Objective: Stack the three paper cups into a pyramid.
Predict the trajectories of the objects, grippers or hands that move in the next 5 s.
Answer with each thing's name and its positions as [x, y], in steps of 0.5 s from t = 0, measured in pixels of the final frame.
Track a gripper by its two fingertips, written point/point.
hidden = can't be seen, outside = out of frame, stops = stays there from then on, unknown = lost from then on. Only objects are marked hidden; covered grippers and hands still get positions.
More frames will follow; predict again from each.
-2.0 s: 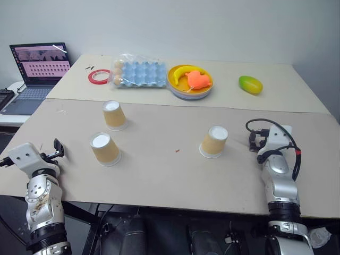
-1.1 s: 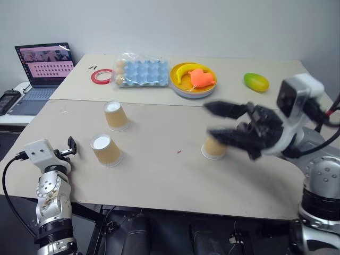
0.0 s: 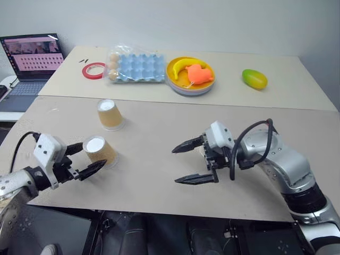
tan paper cup: [100, 152] [119, 145] [137, 138] [163, 142] [175, 151] stops
tan paper cup: [115, 115] [115, 115] [115, 115] [115, 115] [116, 114] [117, 113] [118, 112] [118, 112] [120, 112] [122, 117] [132, 137]
left gripper: [89, 143]/[107, 160] [110, 133]/[128, 149] [130, 122]/[148, 138] [159, 126]/[173, 145] [164, 134]/[173, 155] [127, 129]/[145, 138] [98, 125]/[122, 123] [106, 98]/[129, 102] [111, 103]/[133, 107] [115, 105]/[133, 110] [127, 122]/[144, 133]
right gripper: [172, 152]/[174, 181] [175, 147]/[176, 176] [178, 143]/[177, 171] [184, 136]/[180, 164] [188, 132]/[182, 159] [186, 129]/[180, 155] [183, 127]/[178, 153] [182, 125]/[176, 152] stops

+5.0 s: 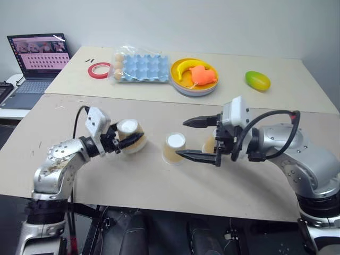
tan paper cup: [132, 137] [155, 146] [156, 147] [156, 147] [156, 147] [156, 147] [156, 147] [154, 147] stops
tan paper cup: [217, 143] [217, 143] [217, 143] [217, 143] [216, 143] [213, 143] [211, 141] [204, 117] [191, 90] [182, 104] [174, 117]
left gripper: [127, 122]/[144, 133] [155, 132]/[168, 148] [155, 132]/[170, 154] [147, 114]/[157, 136] [145, 110]/[154, 132] [144, 116]/[153, 140] [144, 121]/[153, 145] [146, 124]/[155, 148] stops
right gripper: [183, 123]/[175, 152] [186, 123]/[178, 150] [189, 122]/[180, 148] [225, 122]/[215, 144] [232, 127]/[223, 148] [218, 127]/[210, 147] [214, 125]/[206, 144] [208, 98]/[200, 118] [195, 66]/[187, 92] [185, 81]/[177, 105] [174, 96]/[168, 118]

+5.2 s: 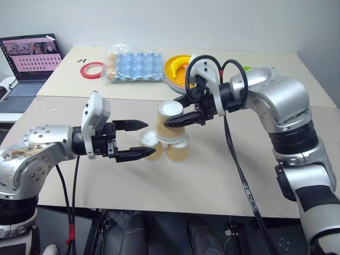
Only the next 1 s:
left gripper: [149, 125]/[157, 150] [148, 123]/[157, 147] [123, 127]/[135, 147]
right gripper: [170, 102]/[164, 124] [165, 89]/[160, 113] [205, 51]/[200, 63]

